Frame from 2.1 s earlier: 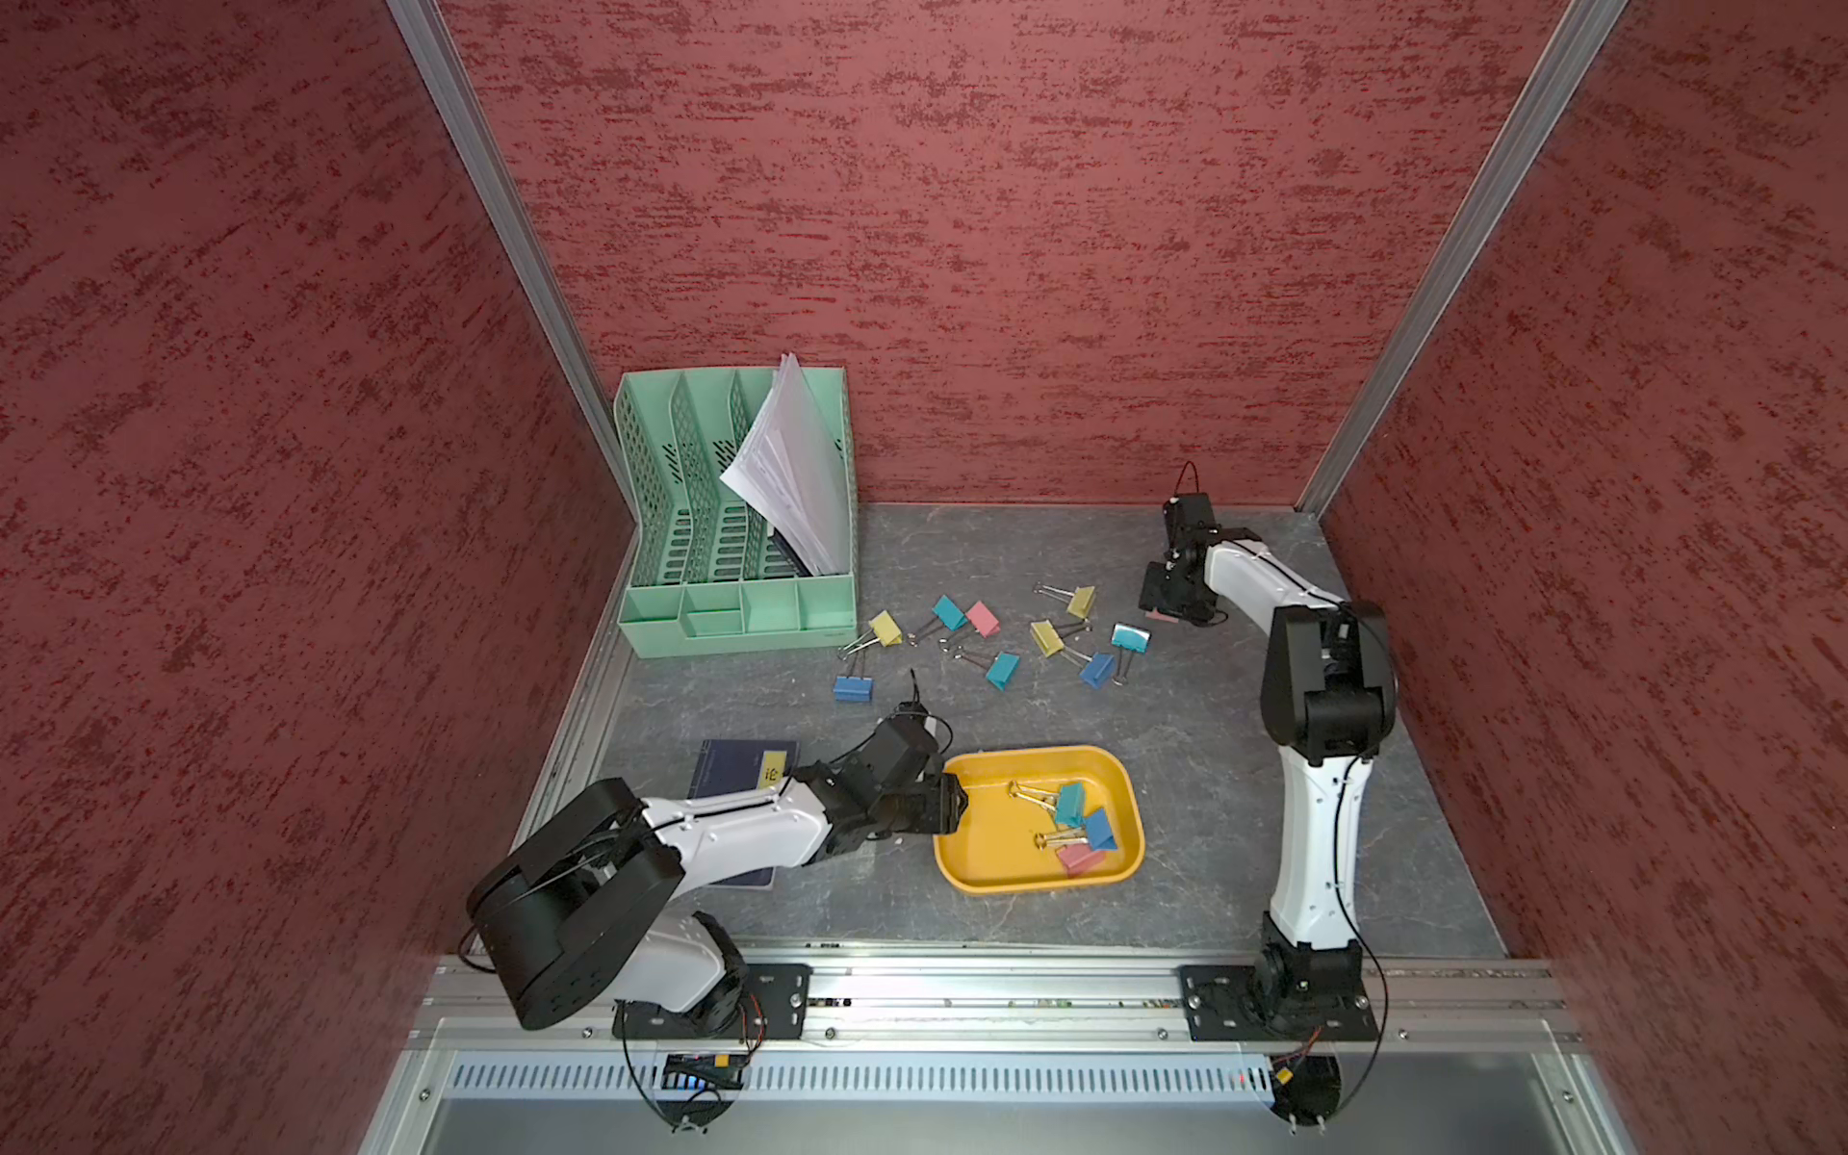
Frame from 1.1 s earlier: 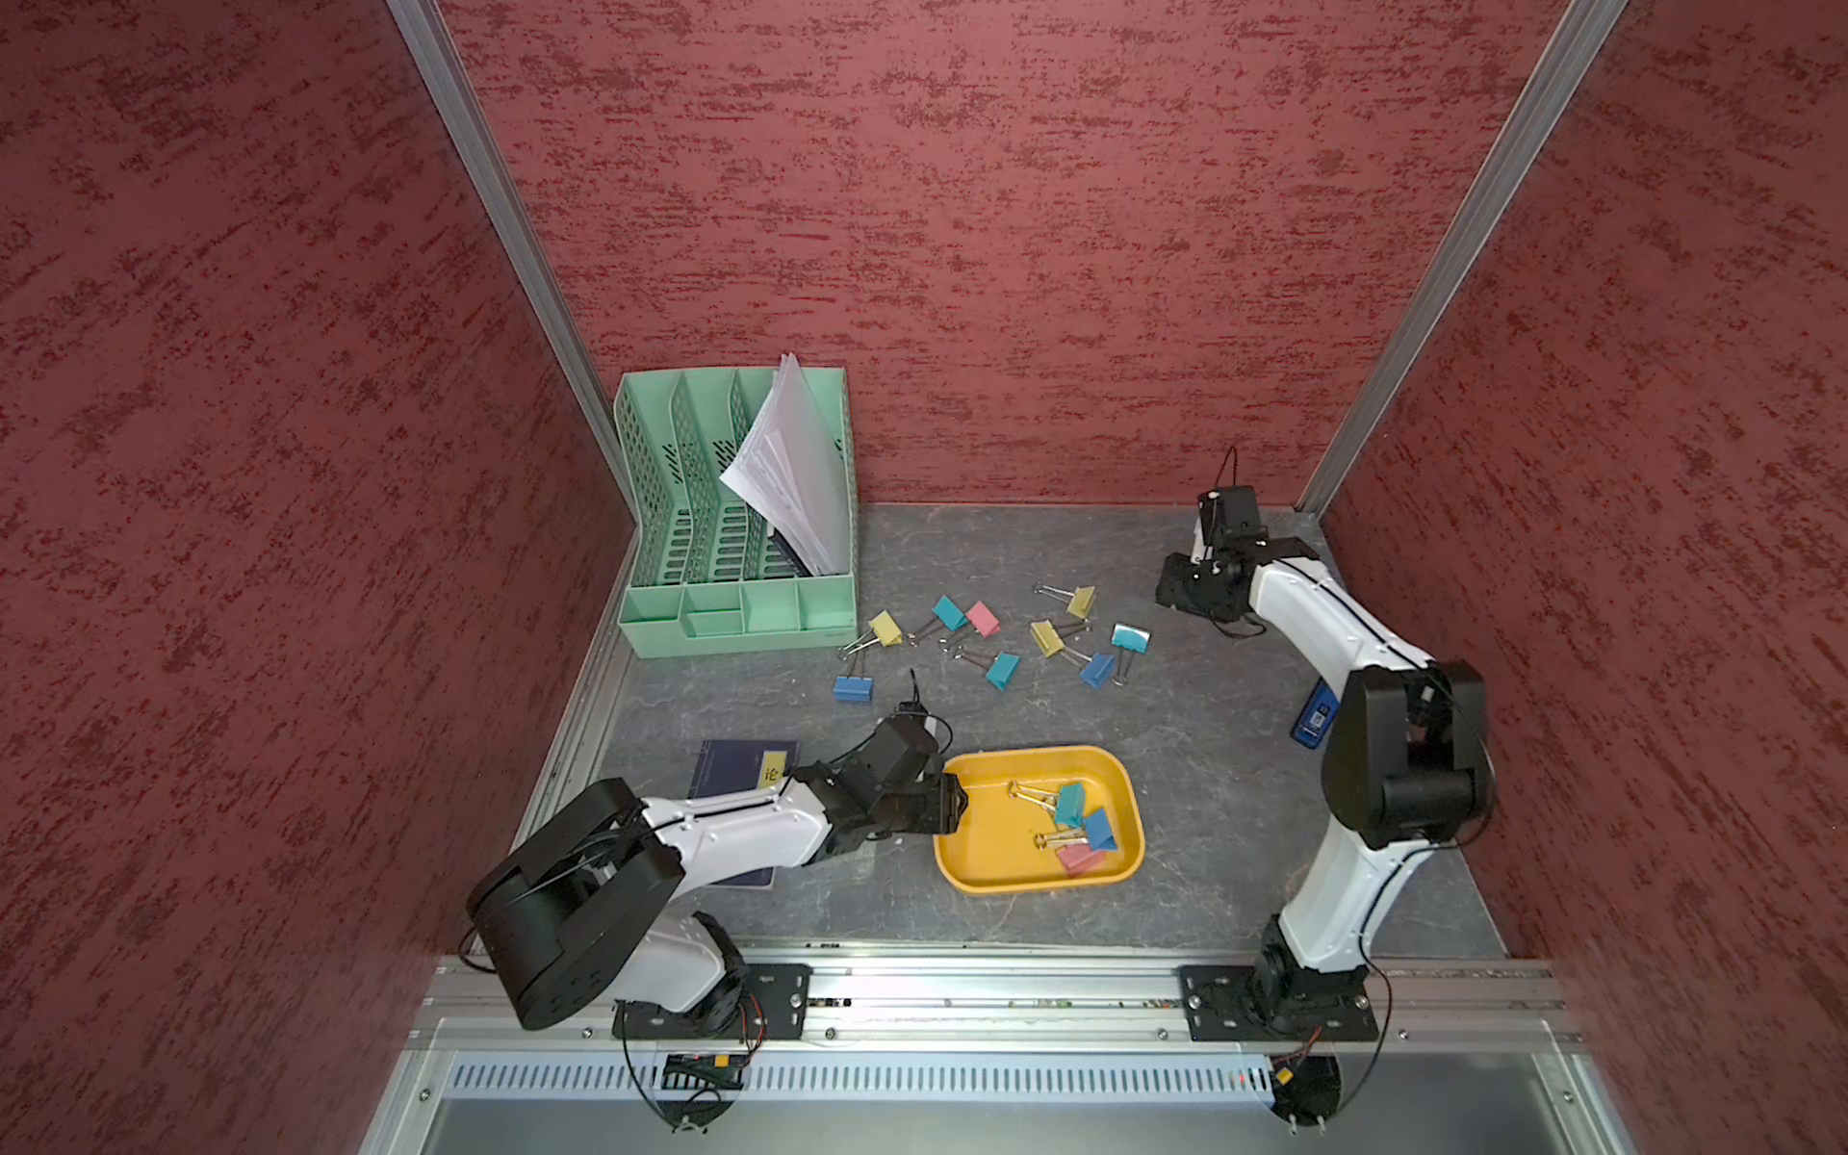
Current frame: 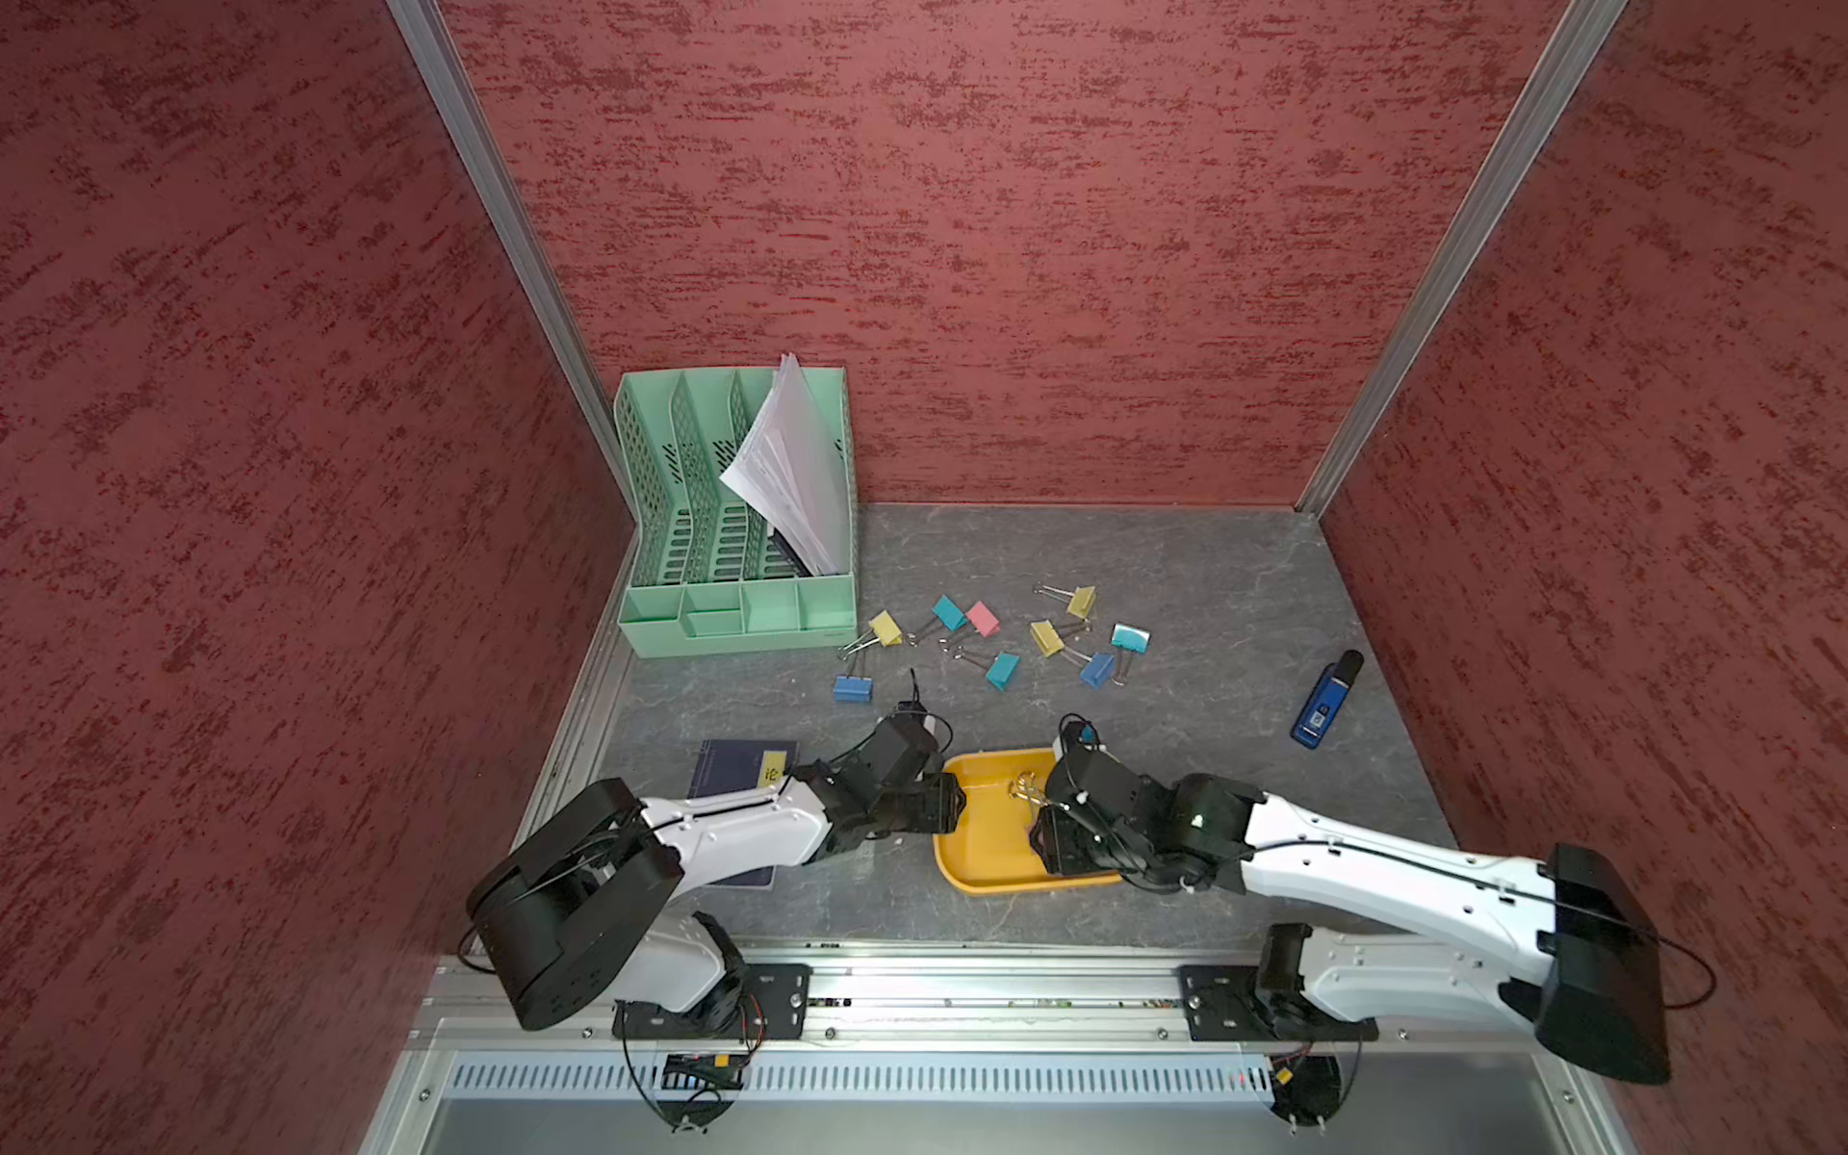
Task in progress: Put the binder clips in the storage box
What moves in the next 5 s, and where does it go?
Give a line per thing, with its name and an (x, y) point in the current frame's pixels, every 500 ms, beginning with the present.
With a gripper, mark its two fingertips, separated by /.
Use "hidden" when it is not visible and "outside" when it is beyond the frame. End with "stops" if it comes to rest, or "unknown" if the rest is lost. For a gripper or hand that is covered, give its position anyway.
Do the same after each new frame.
robot's right gripper: (1033, 841)/(1072, 836) (1025, 859)/(1069, 855) (1038, 755)/(1101, 755) (1105, 648)/(1161, 660) (1100, 626)/(1152, 638) (1109, 633)/(1160, 644) (1112, 631)/(1152, 640) (1127, 609)/(1160, 617) (1052, 702)/(1089, 701) (1019, 782)/(1057, 780) (1020, 790)/(1057, 790)

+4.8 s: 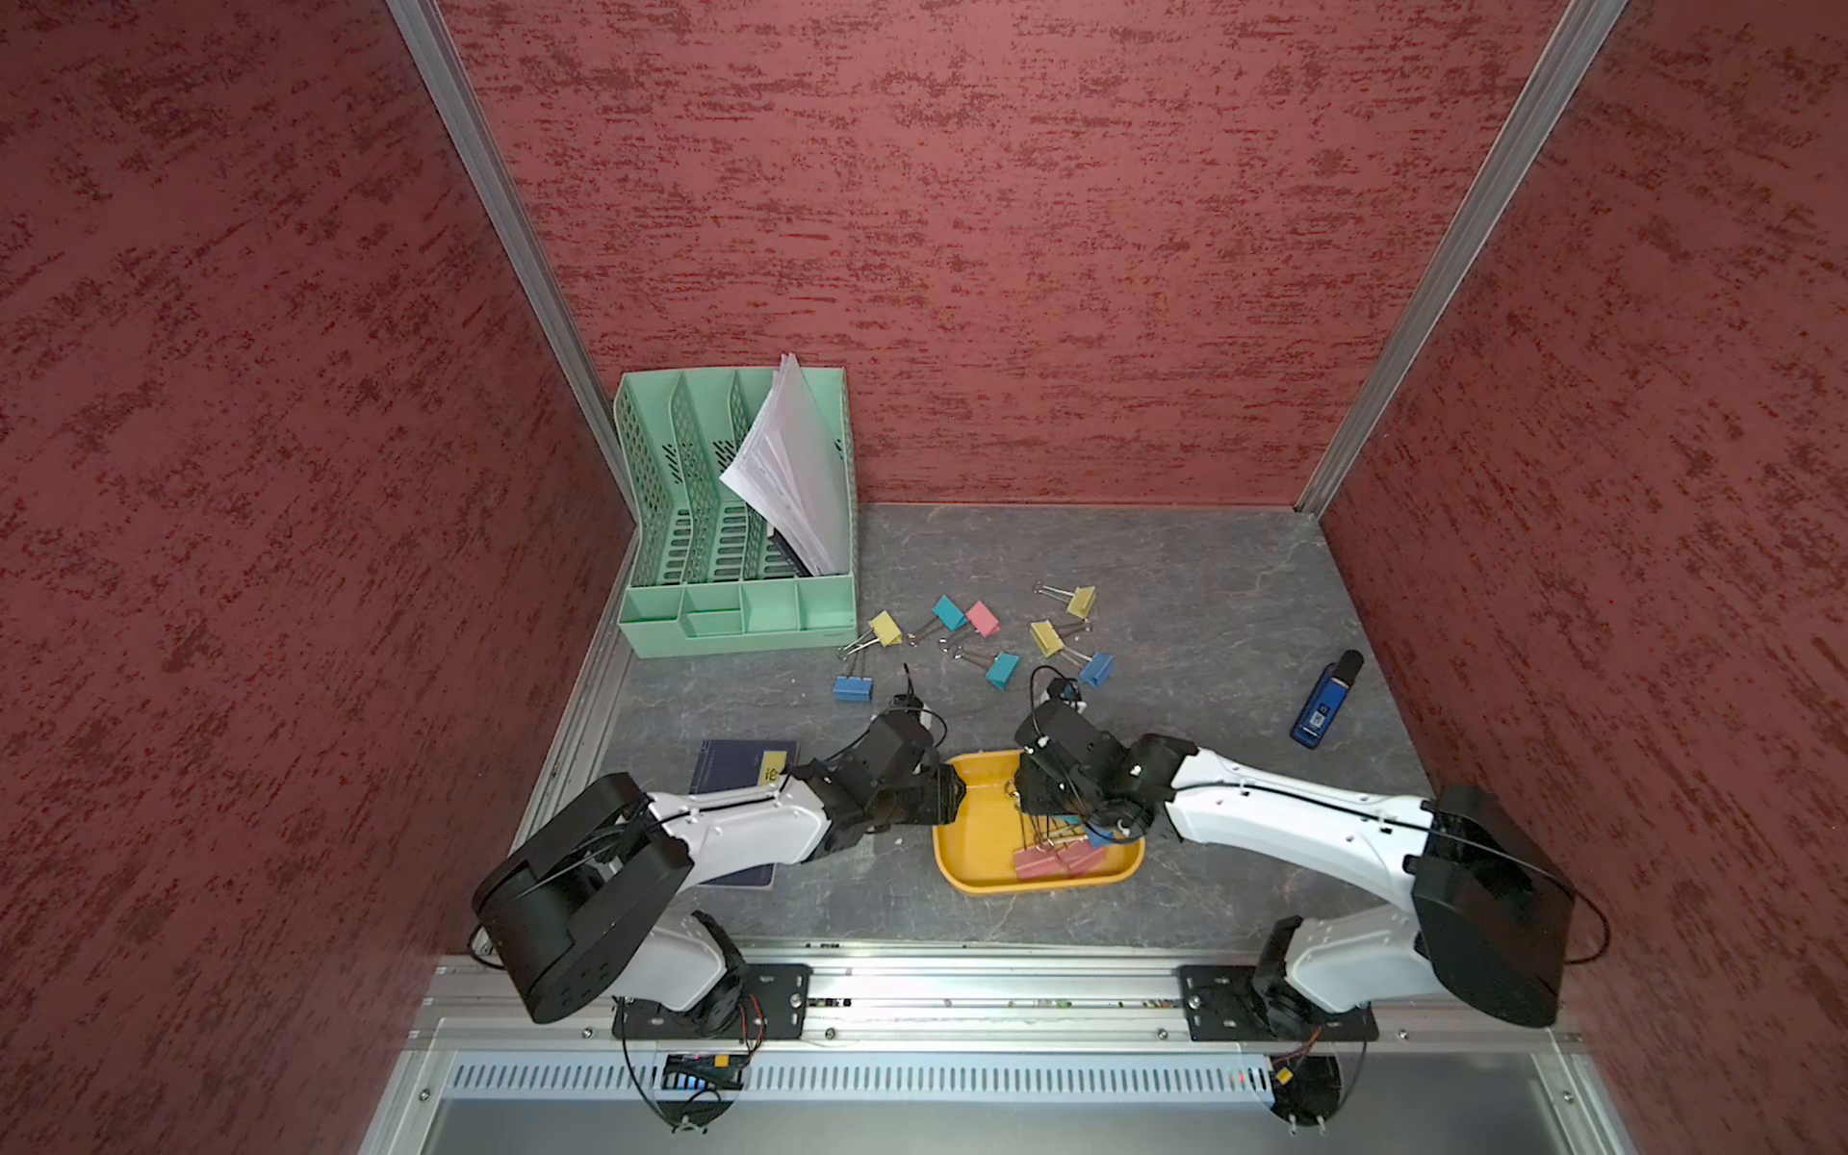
robot's right gripper: (1019, 781)/(1056, 780) (1017, 789)/(1063, 790) (1011, 760)/(1070, 760) (1058, 663)/(1114, 647) (1082, 672)/(1135, 644) (1078, 686)/(1127, 655) (1077, 687)/(1121, 658) (1085, 680)/(1111, 664) (1095, 653)/(1127, 638) (1041, 716)/(1071, 693) (1003, 843)/(1031, 815)

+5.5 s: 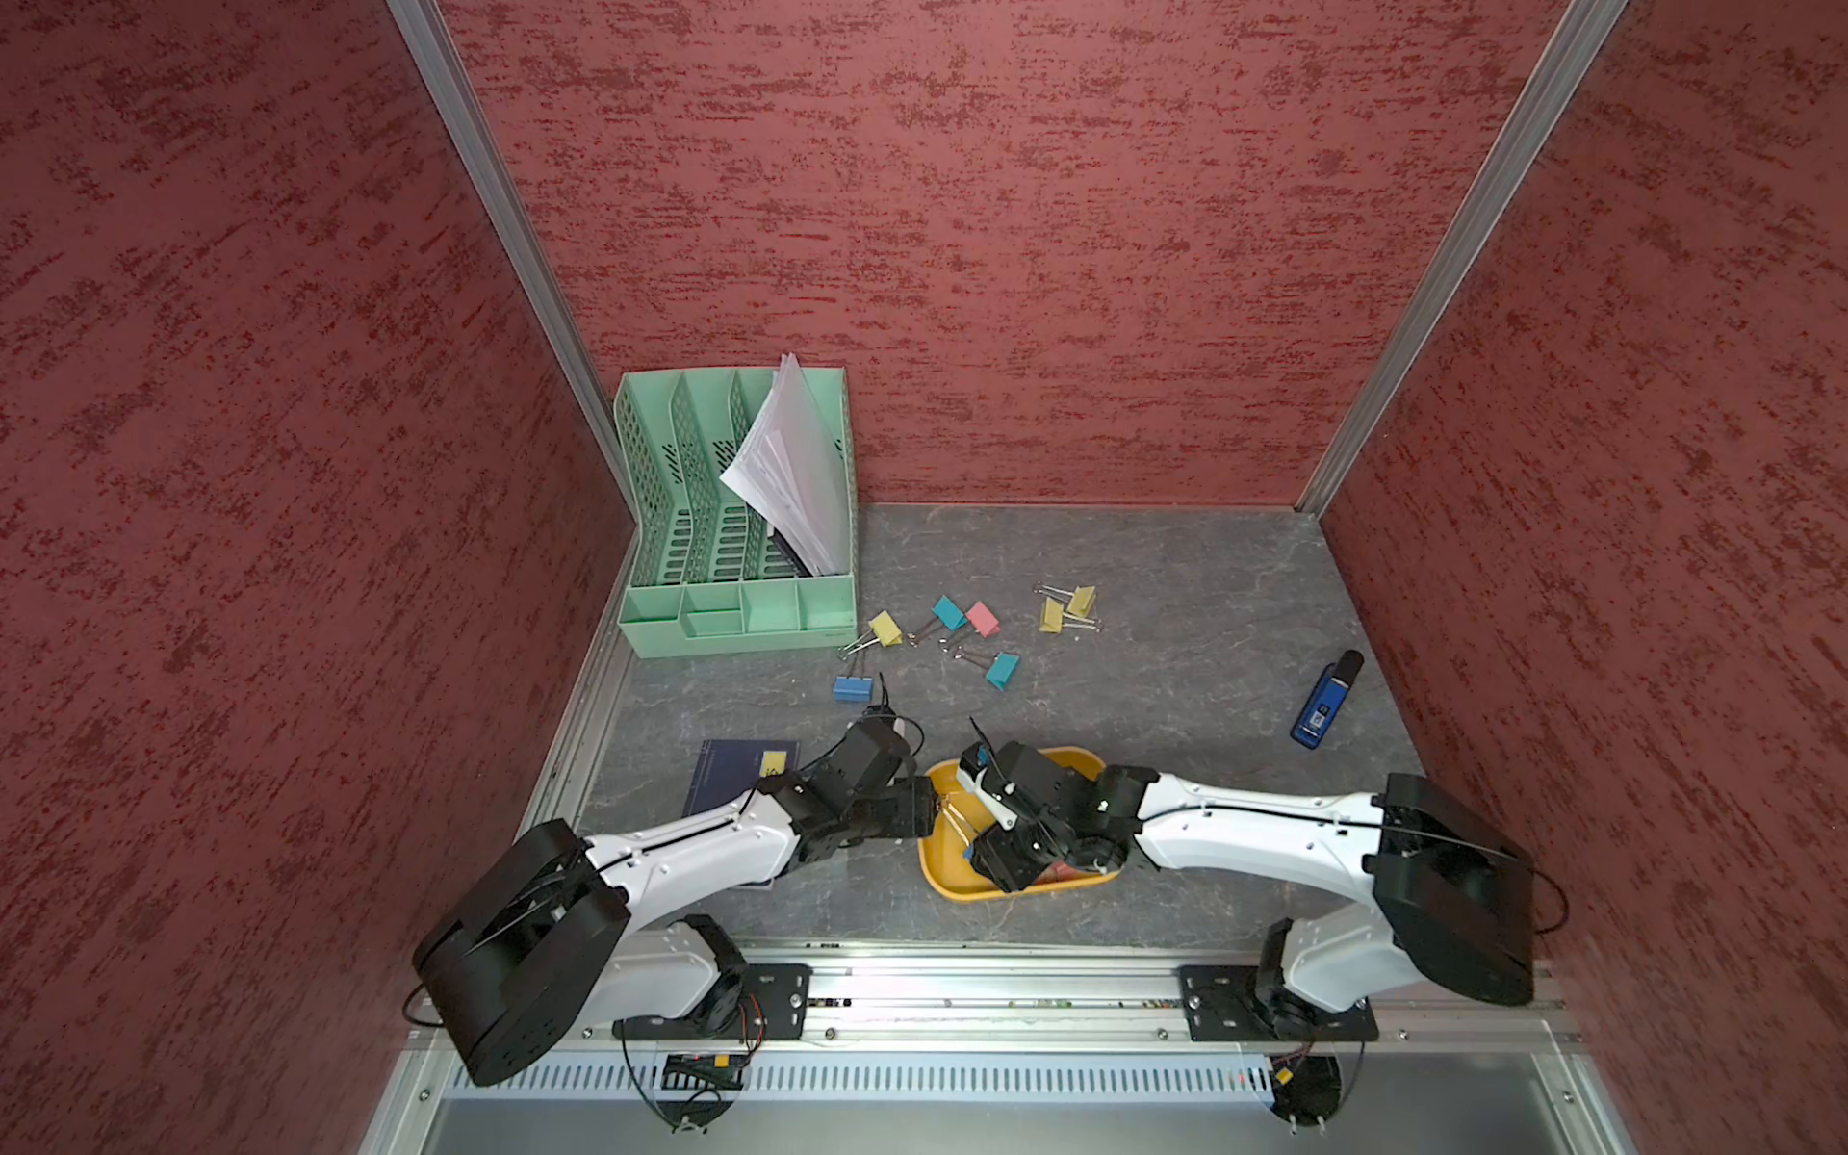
robot's right gripper: (975, 868)/(1003, 843) (969, 872)/(1015, 833) (1032, 700)/(1094, 672) (1043, 655)/(1091, 620) (1041, 635)/(1077, 591) (1122, 597)/(1141, 592) (1117, 600)/(1138, 597) (1092, 614)/(1114, 610) (1093, 632)/(1115, 627) (1082, 671)/(1118, 666) (1046, 656)/(1090, 639)

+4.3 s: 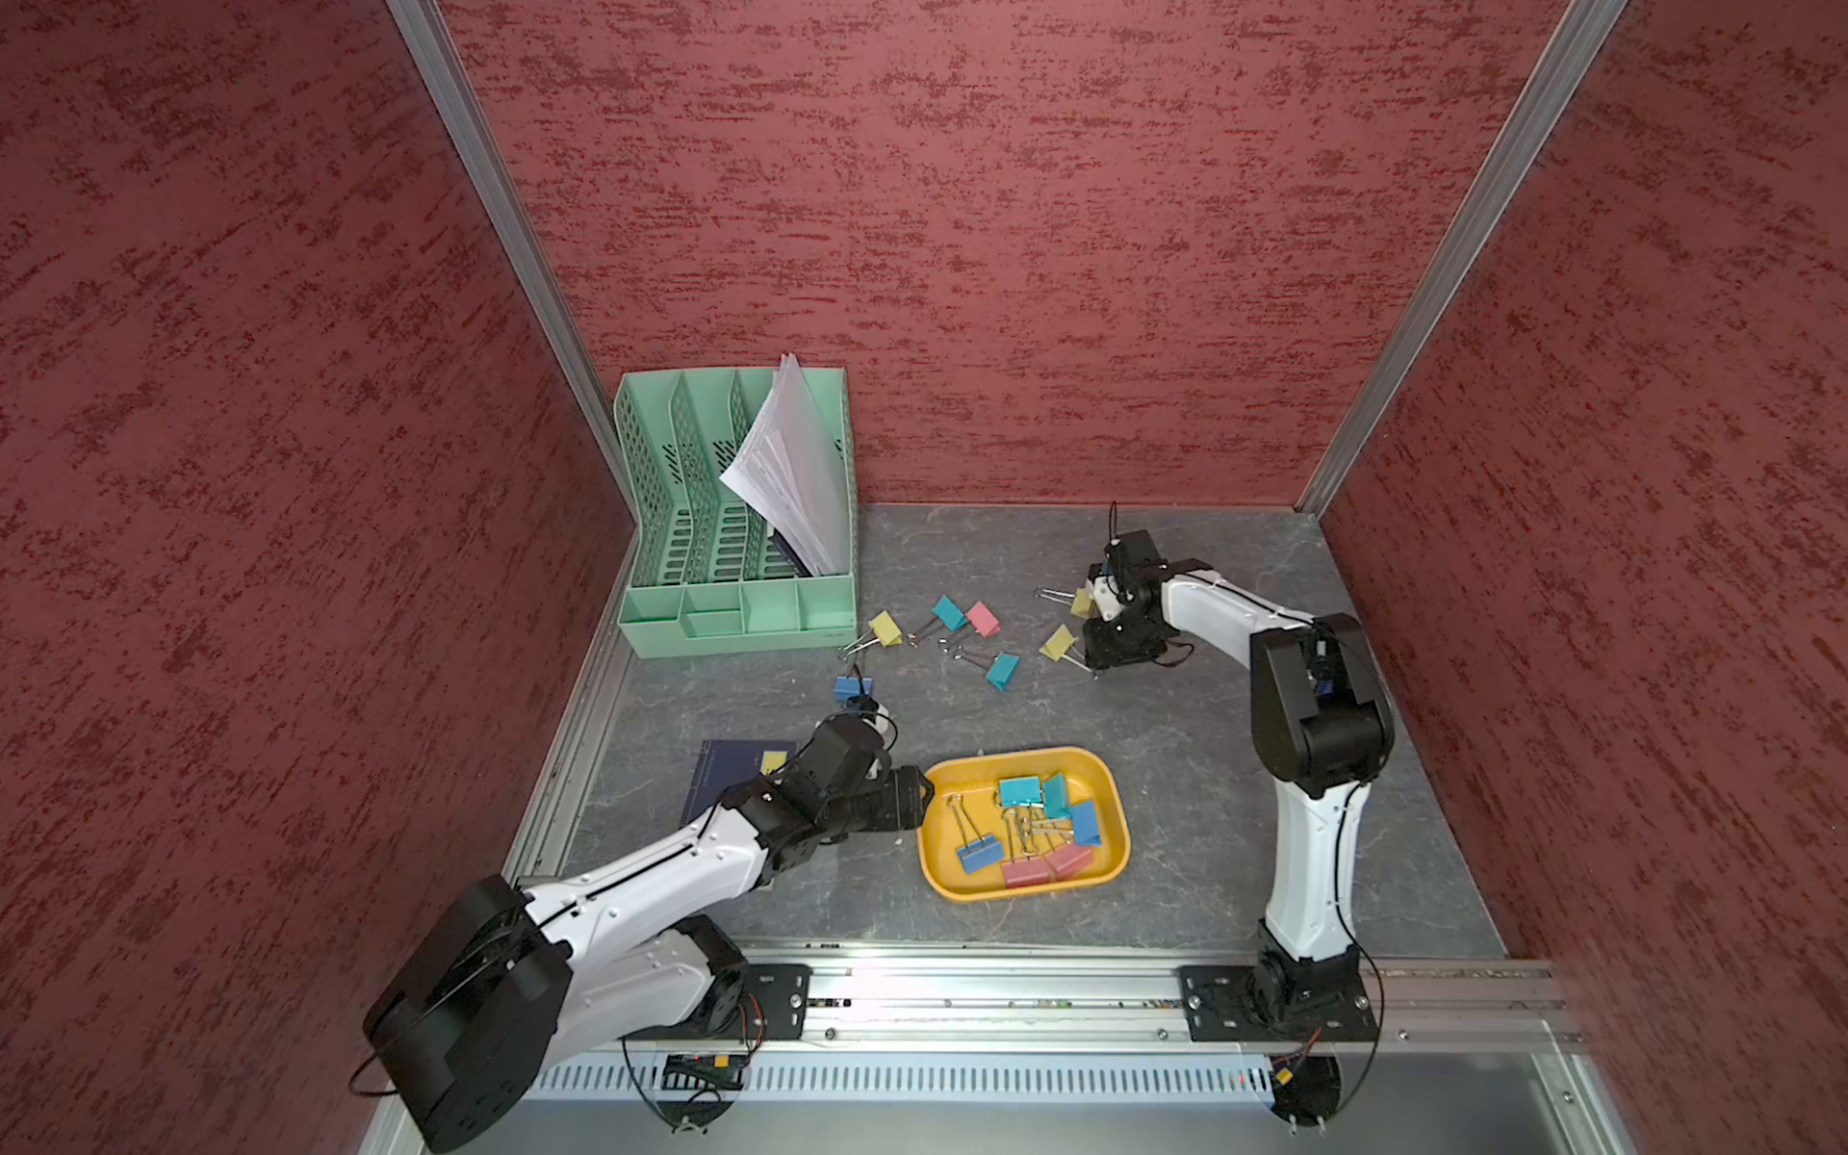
yellow binder clip: (1060, 644) hidden hidden hidden hidden hidden hidden hidden hidden (959, 811) (959, 811)
robot's right gripper: (1088, 662)/(1117, 657) (1061, 652)/(1105, 643) (1039, 655)/(1080, 632) (1043, 663)/(1076, 641) (1045, 655)/(1069, 640) (1003, 661)/(1029, 637) (969, 796)/(998, 774) (950, 808)/(980, 789) (942, 804)/(989, 775) (1037, 605)/(1084, 598) (1092, 571)/(1103, 571)

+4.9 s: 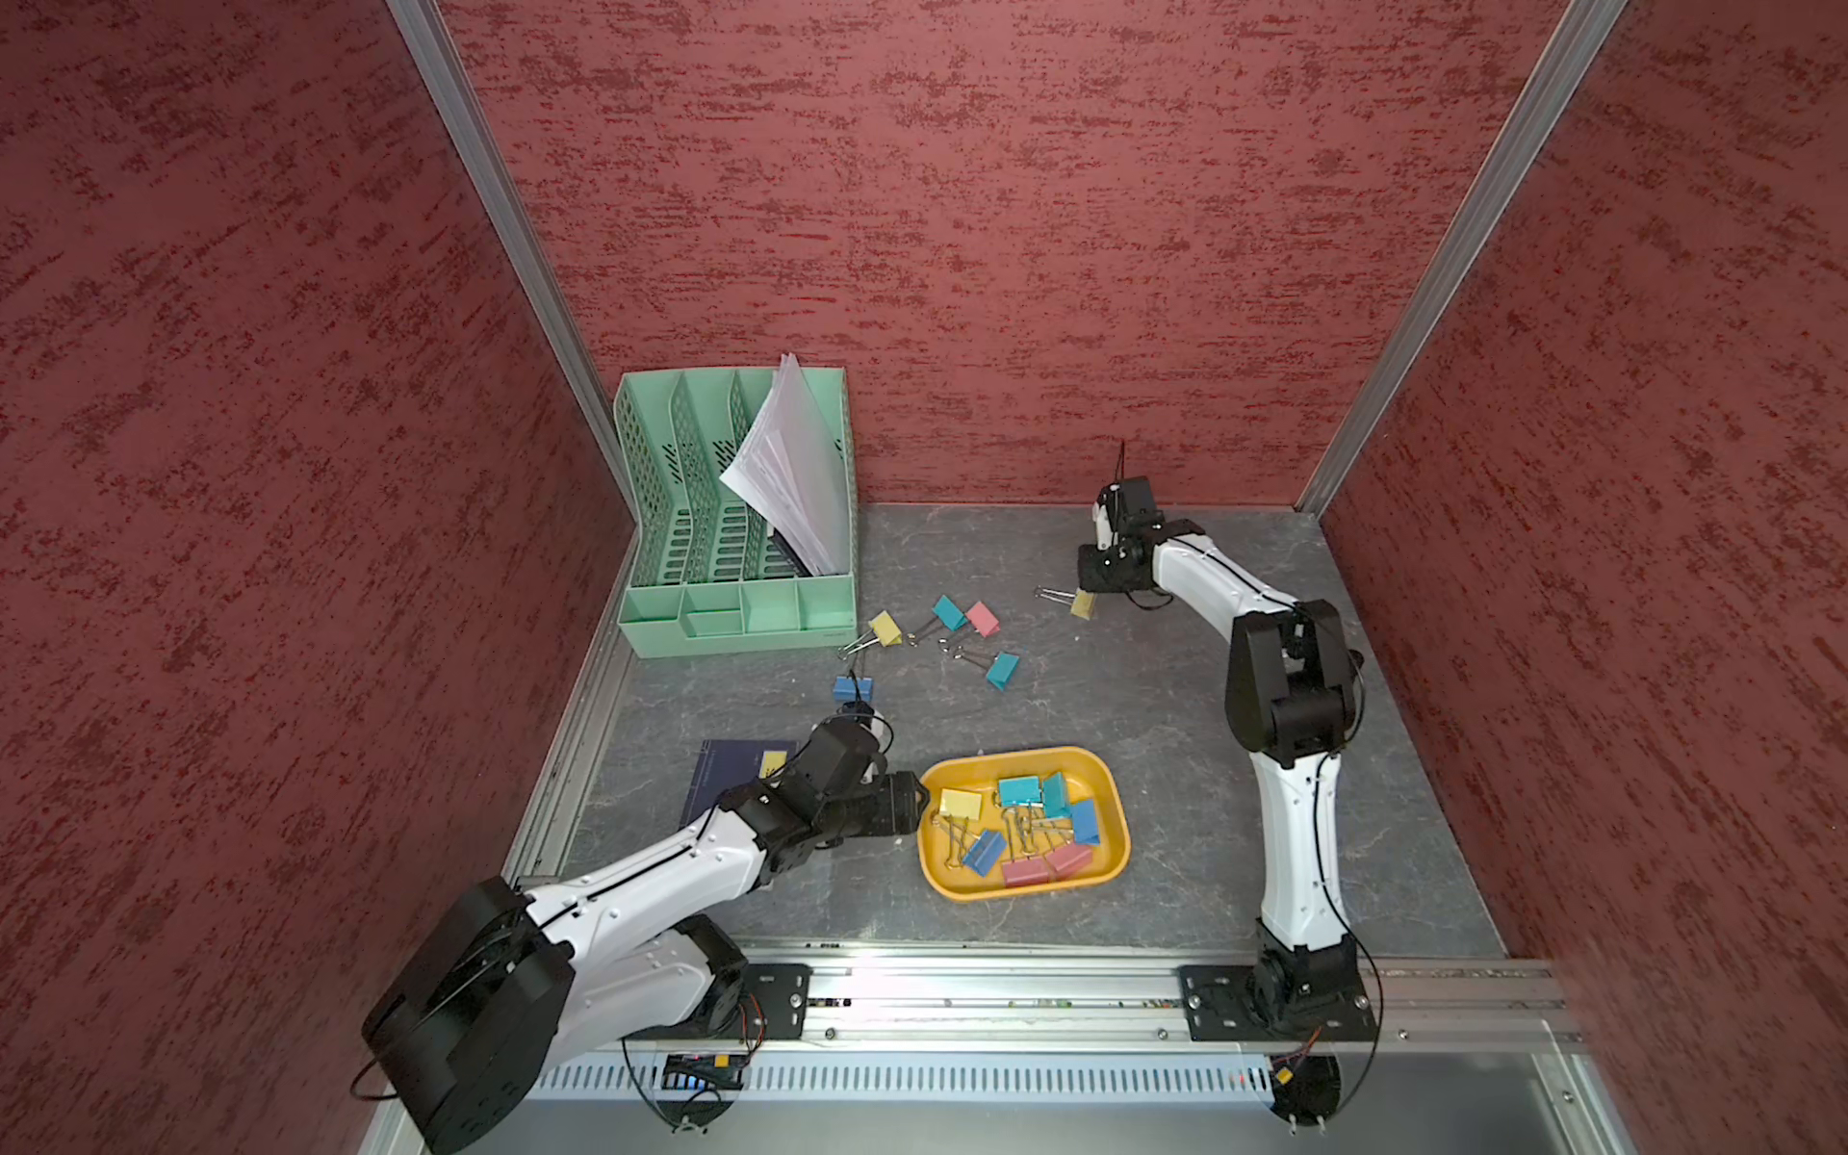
yellow binder clip: (1077, 601) (1076, 614) (1075, 627) (1074, 635) (1074, 638) (1072, 640) hidden hidden hidden hidden hidden
robot's right gripper: (1088, 575)/(1099, 576) (1086, 568)/(1098, 569) (1088, 612)/(1104, 614) (1072, 622)/(1112, 627) (1052, 631)/(1099, 634) (1053, 637)/(1103, 642) (1046, 647)/(1096, 654) (1050, 643)/(1097, 650) (1062, 639)/(1095, 643) (1044, 657)/(1081, 653) (972, 802)/(1009, 785)

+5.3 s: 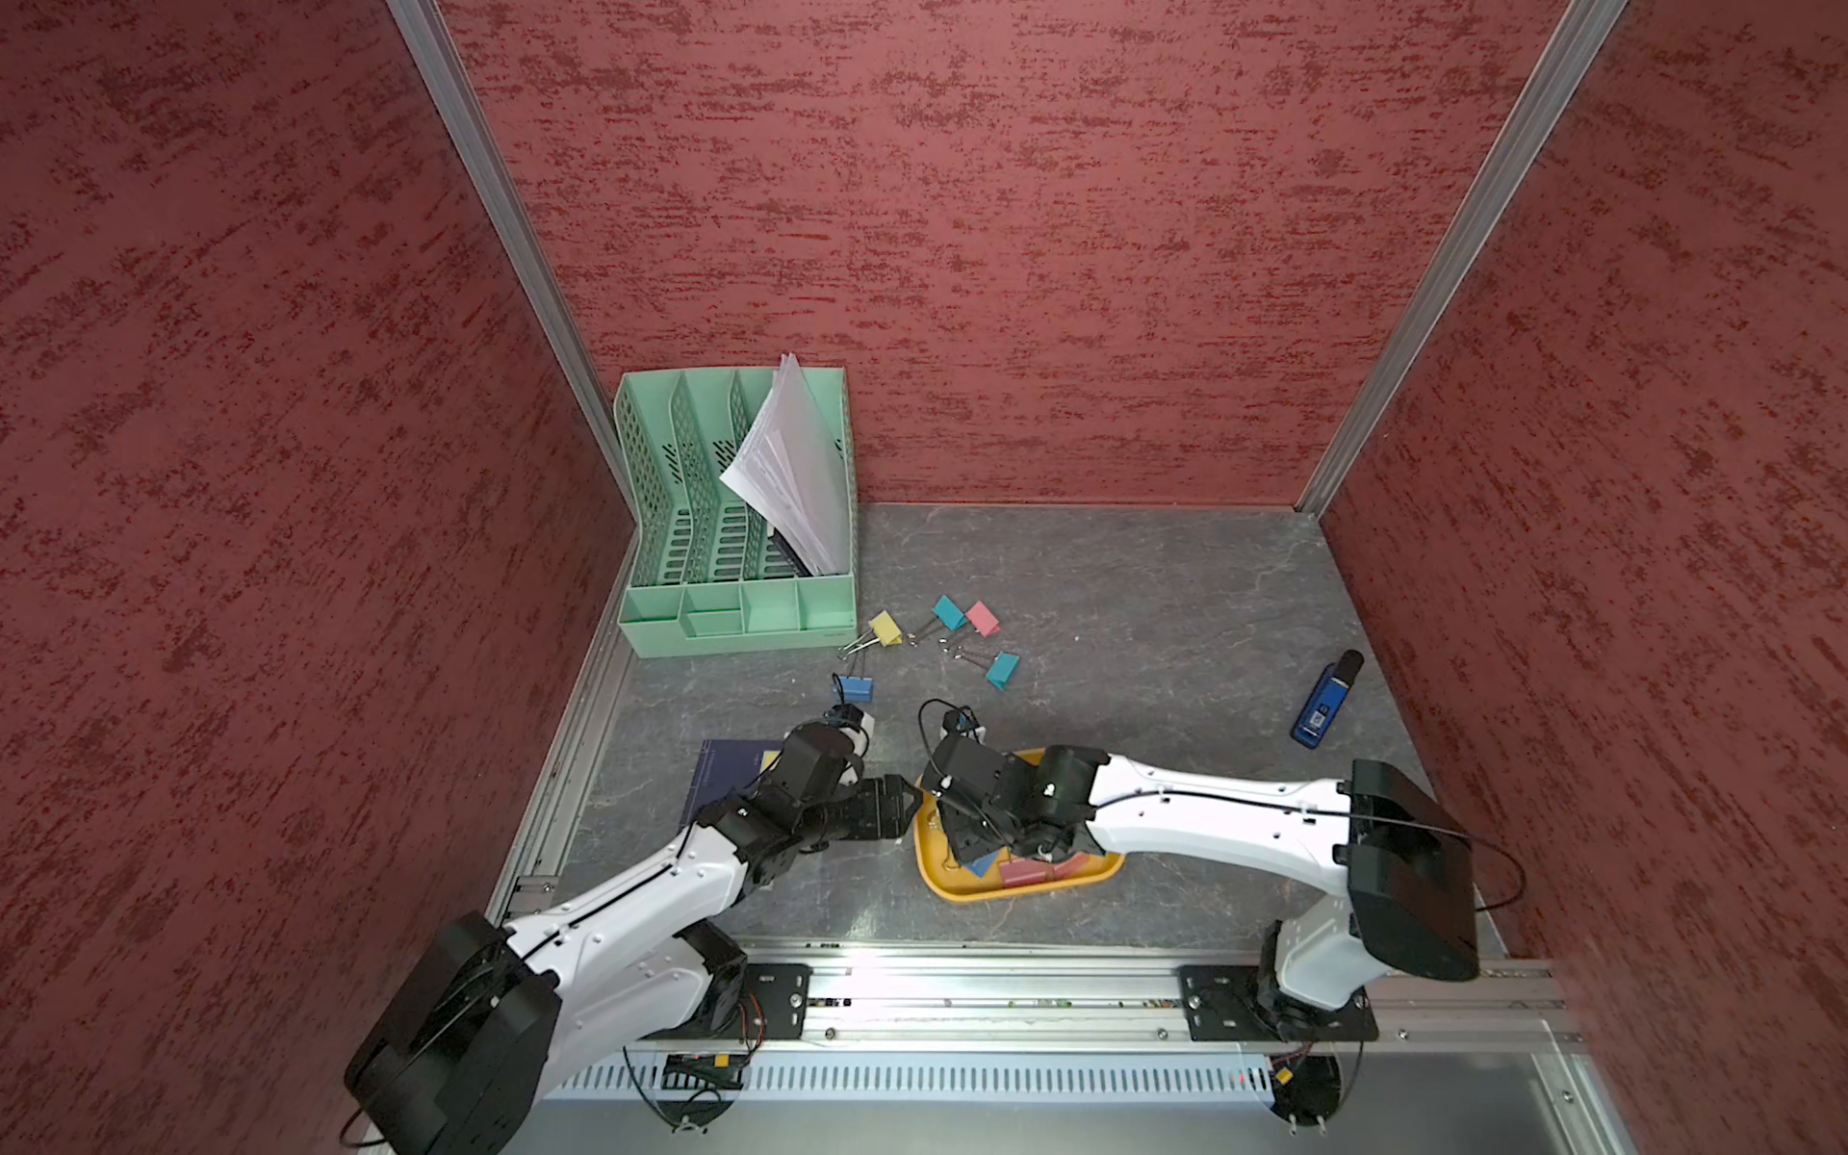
robot's right gripper: (947, 824)/(985, 809) (926, 847)/(980, 829) (983, 731)/(1045, 718) (997, 672)/(1050, 649) (999, 669)/(1038, 628) (997, 682)/(1029, 640) (999, 691)/(1030, 653) (994, 680)/(1023, 644) (997, 674)/(1017, 651) (1017, 662)/(1041, 636) (996, 822)/(1014, 786)

